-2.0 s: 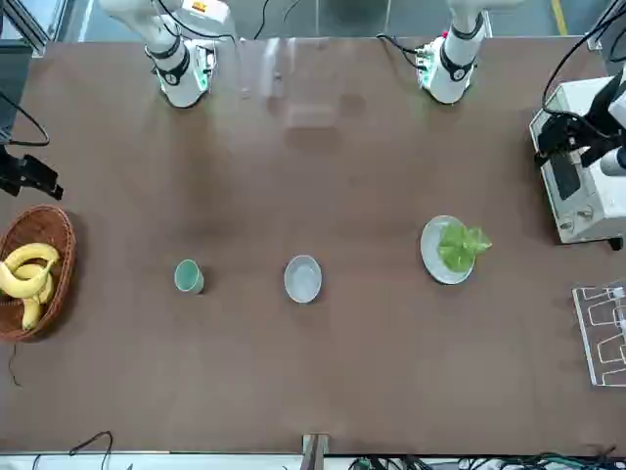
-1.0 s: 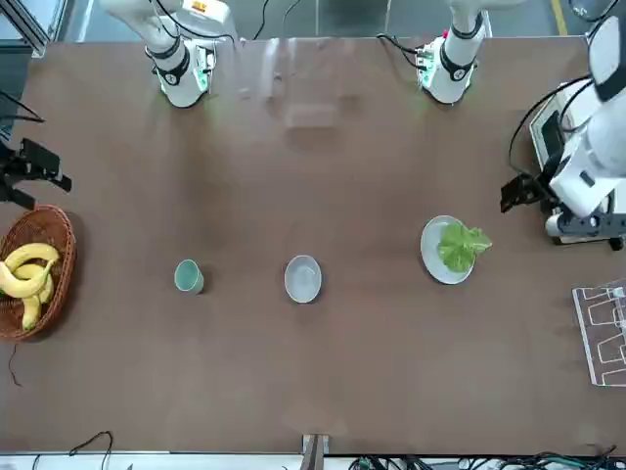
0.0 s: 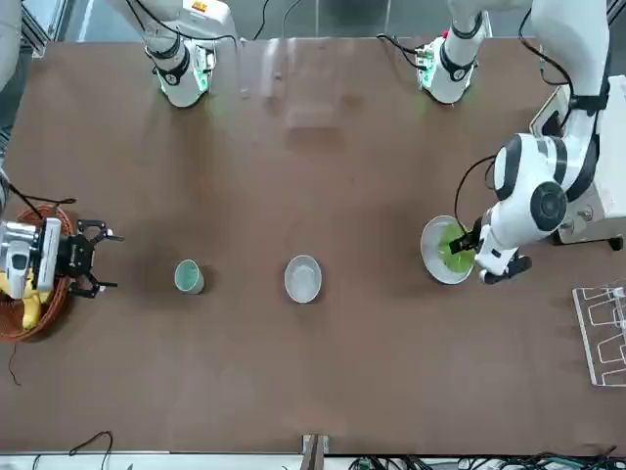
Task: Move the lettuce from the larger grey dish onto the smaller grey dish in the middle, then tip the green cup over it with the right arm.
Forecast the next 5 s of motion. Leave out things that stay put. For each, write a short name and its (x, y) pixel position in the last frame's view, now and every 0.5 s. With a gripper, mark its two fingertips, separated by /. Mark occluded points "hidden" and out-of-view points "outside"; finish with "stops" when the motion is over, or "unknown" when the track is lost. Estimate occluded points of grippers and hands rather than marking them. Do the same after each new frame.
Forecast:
green lettuce leaf: (463, 246) (463, 246) (463, 246) (463, 246) (462, 245) (459, 243) (430, 247) (358, 256) (314, 265) (306, 274) (306, 283)
left gripper: (123, 239)/(117, 285) (137, 258)/(131, 299) (150, 269)/(141, 308) (166, 266)/(159, 304) (177, 262)/(171, 299) (182, 259)/(176, 297) (188, 257)/(184, 294) (193, 257)/(190, 293) (198, 255)/(195, 291) (201, 253)/(200, 289) (203, 252)/(204, 286)
right gripper: (453, 251)/(479, 249) (452, 259)/(475, 256) (461, 260)/(478, 256) (457, 261)/(470, 257) (459, 258)/(466, 257) (456, 257)/(463, 255) (429, 260)/(436, 258) (352, 265)/(359, 265) (308, 267)/(315, 268) (301, 273)/(308, 275) (301, 281)/(308, 283)

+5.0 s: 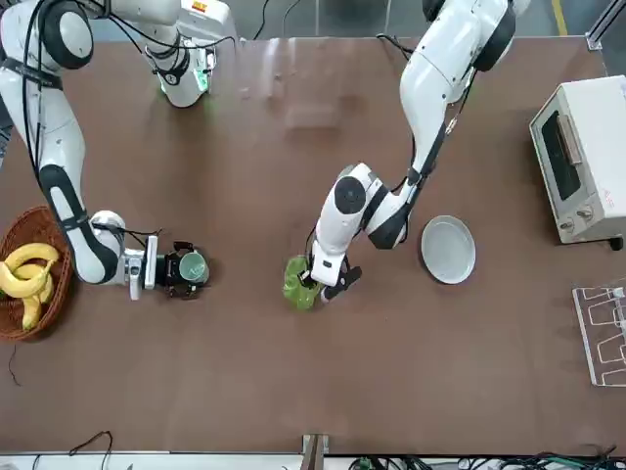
green cup: (195, 268) (198, 272) (202, 278) (206, 285) (222, 288) (241, 287) (261, 282) (270, 276) (272, 272) (273, 269) (276, 268)
left gripper: (203, 252)/(204, 286) (206, 256)/(208, 289) (207, 260)/(210, 294) (211, 266)/(212, 303) (226, 269)/(223, 307) (245, 268)/(239, 305) (266, 263)/(256, 299) (277, 259)/(266, 292) (280, 255)/(268, 286) (282, 253)/(271, 283) (286, 253)/(274, 280)
right gripper: (301, 281)/(308, 283) (299, 284)/(311, 287) (299, 292)/(323, 295) (359, 287)/(392, 290) (437, 262)/(476, 266) (493, 231)/(535, 233) (525, 209)/(570, 207) (543, 191)/(592, 190) (543, 184)/(591, 183) stops

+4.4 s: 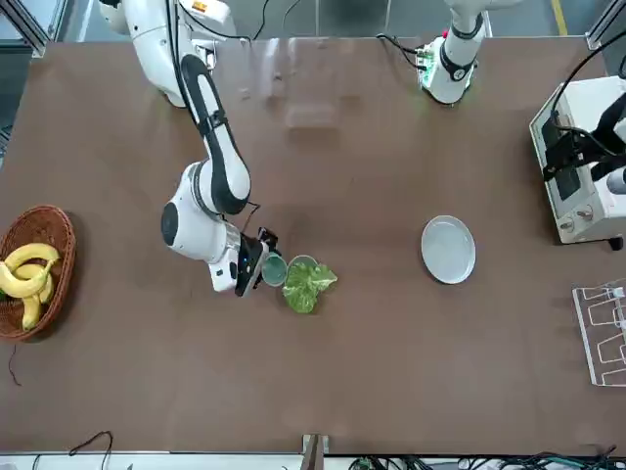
green cup: (273, 269) (276, 268) (279, 267) (281, 266) (283, 265) (286, 263) (288, 262) (291, 262) (291, 261) (291, 257) (292, 252)
left gripper: (282, 254)/(270, 283) (285, 253)/(273, 281) (289, 252)/(276, 278) (291, 251)/(278, 276) (294, 250)/(281, 274) (297, 247)/(287, 269) (299, 247)/(291, 267) (300, 246)/(294, 267) (301, 244)/(295, 267) (302, 240)/(297, 265) (304, 234)/(298, 264)
right gripper: (546, 180)/(594, 179) (546, 180)/(594, 180) (546, 180)/(594, 180) (547, 180)/(595, 180) (551, 182)/(599, 182) (556, 183)/(603, 183) (556, 184)/(604, 184) (558, 184)/(605, 184) (558, 184)/(606, 184) (563, 185)/(611, 185) (566, 186)/(613, 186)

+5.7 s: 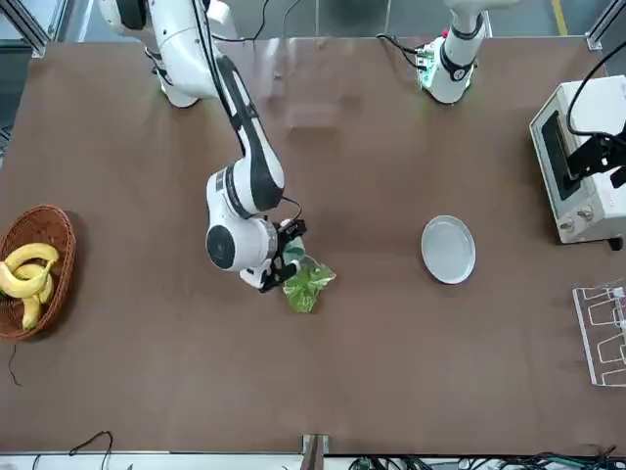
green cup: (292, 247) (292, 242) (291, 237) (291, 234) (279, 240) (248, 258) (216, 275) (188, 277) (163, 254) (147, 236) (146, 229)
left gripper: (306, 229)/(298, 264) (307, 228)/(297, 266) (308, 228)/(296, 268) (308, 228)/(294, 272) (294, 233)/(281, 277) (258, 247)/(248, 287) (222, 260)/(216, 297) (192, 260)/(189, 294) (170, 239)/(171, 272) (155, 222)/(157, 254) (155, 215)/(157, 247)

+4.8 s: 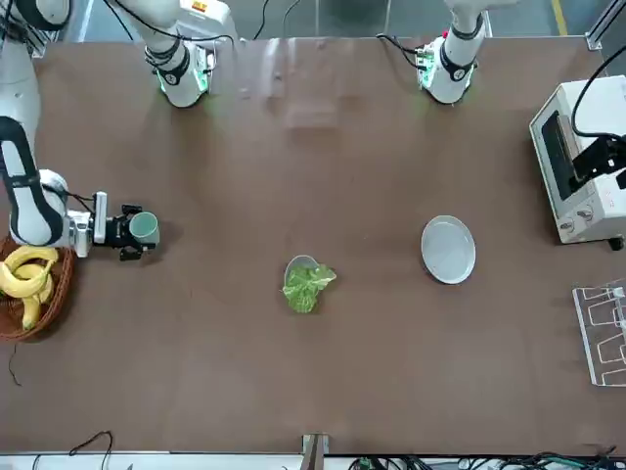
left gripper: (154, 215)/(155, 247) (156, 215)/(160, 247) (154, 215)/(155, 249) (151, 215)/(151, 251) (140, 215)/(136, 251) (106, 215)/(102, 253) (105, 236)/(96, 275) (115, 256)/(102, 296) (115, 263)/(93, 297) (114, 265)/(88, 287) (111, 258)/(82, 272)
right gripper: (572, 189)/(619, 188) (572, 189)/(619, 188) (572, 189)/(620, 188) (572, 189)/(620, 188) (572, 190)/(620, 188) (577, 194)/(624, 190) (572, 194)/(621, 192) (565, 194)/(614, 191) (553, 190)/(603, 190) (554, 182)/(604, 183) (553, 174)/(603, 176)

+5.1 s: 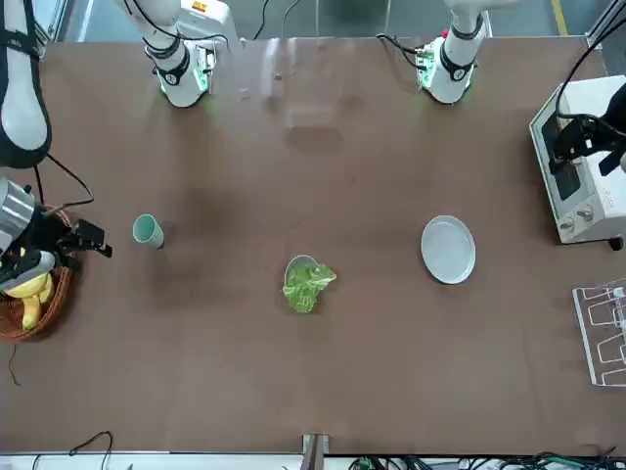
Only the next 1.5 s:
left gripper: (111, 256)/(80, 268) (112, 234)/(78, 247) (112, 209)/(71, 218) (93, 191)/(49, 196)

